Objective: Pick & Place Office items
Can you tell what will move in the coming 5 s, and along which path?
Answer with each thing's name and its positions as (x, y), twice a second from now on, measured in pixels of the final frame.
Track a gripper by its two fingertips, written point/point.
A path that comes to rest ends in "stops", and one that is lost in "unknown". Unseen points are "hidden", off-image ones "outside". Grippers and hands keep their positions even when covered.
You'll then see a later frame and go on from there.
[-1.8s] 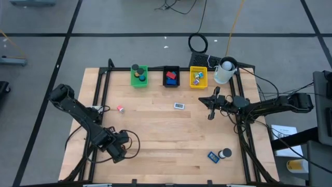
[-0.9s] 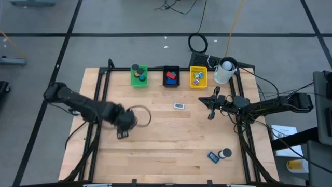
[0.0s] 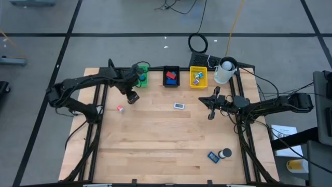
robot's left gripper: (129, 92)/(134, 97) (133, 88)/(134, 95) (135, 89)/(136, 96) (137, 90)/(137, 97) (136, 90)/(137, 97) (135, 88)/(137, 95) (135, 88)/(137, 95) (135, 89)/(137, 96) (134, 90)/(136, 96) (130, 77)/(133, 83) (131, 71)/(134, 76)

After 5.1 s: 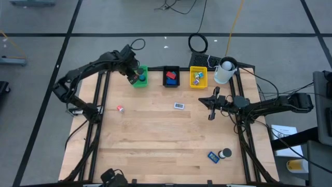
robot's left gripper: (131, 72)/(134, 77) (132, 74)/(136, 79) (133, 73)/(137, 78) (133, 73)/(138, 79) (133, 74)/(137, 81) (131, 71)/(137, 81) (132, 72)/(137, 80) (147, 81)/(147, 82) (152, 98)/(152, 98) (148, 107)/(148, 107) (147, 112)/(147, 112)
robot's right gripper: (199, 99)/(199, 99) (199, 99)/(199, 99) (199, 99)/(199, 99) (199, 99)/(199, 99) (199, 99)/(199, 99) (199, 99)/(199, 99) (199, 99)/(199, 99) (199, 99)/(199, 99) (198, 99)/(198, 99) (187, 98)/(187, 97) (183, 105)/(186, 101)

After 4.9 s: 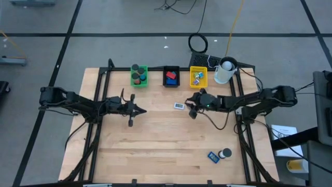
robot's right gripper: (185, 103)/(187, 100) (182, 109)/(186, 100) (193, 109)/(196, 99) (209, 110)/(210, 102) (210, 107)/(211, 99) (211, 106)/(209, 97) (213, 105)/(211, 99) (205, 106)/(206, 102) (197, 80)/(200, 77) (196, 75)/(200, 73) (201, 78)/(204, 77)

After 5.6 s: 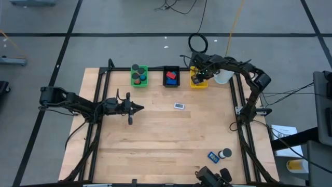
robot's right gripper: (200, 81)/(204, 79) (199, 79)/(205, 76) (189, 76)/(189, 75) (190, 80)/(190, 80) (187, 86)/(187, 86) (185, 93)/(185, 93) (183, 104)/(186, 99) (180, 107)/(183, 99) (176, 108)/(179, 99) (180, 113)/(182, 101) (179, 110)/(183, 98)

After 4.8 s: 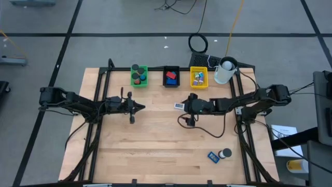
robot's right gripper: (179, 116)/(181, 103) (182, 115)/(185, 103) (197, 133)/(201, 123) (207, 140)/(210, 136) (208, 148)/(212, 142) (208, 157)/(214, 148) (208, 158)/(214, 150) (209, 161)/(213, 153) (209, 158)/(211, 154) (195, 143)/(197, 138) (178, 123)/(178, 118)

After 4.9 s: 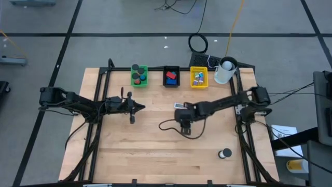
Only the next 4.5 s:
blue eraser: hidden hidden hidden (171, 121) (171, 122) (171, 122) (171, 116) (171, 93) (171, 80) (171, 80)
robot's right gripper: (181, 124)/(181, 119) (171, 124)/(171, 119) (169, 124)/(169, 114) (170, 125)/(172, 116) (170, 125)/(171, 118) (170, 125)/(171, 120) (170, 124)/(171, 119) (171, 89)/(174, 85) (170, 80)/(173, 77) (171, 80)/(173, 77)

